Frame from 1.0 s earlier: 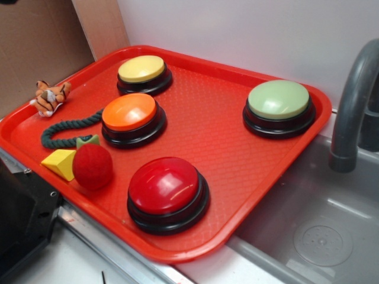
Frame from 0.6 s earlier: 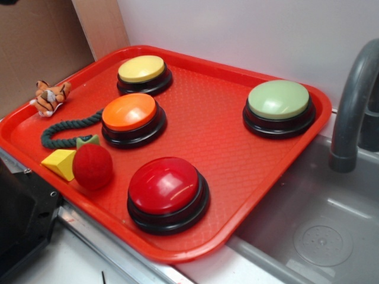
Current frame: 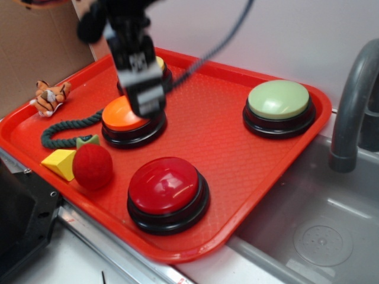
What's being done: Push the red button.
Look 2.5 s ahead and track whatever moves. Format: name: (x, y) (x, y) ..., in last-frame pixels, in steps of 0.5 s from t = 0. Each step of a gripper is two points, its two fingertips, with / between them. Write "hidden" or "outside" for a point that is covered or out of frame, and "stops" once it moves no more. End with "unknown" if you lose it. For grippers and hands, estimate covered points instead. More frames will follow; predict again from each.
robot's right gripper: (136, 77)/(151, 114) (163, 157)/(163, 204) (175, 164)/(169, 210) (162, 180)/(155, 224) (164, 135)/(157, 184) (149, 91)/(145, 143)

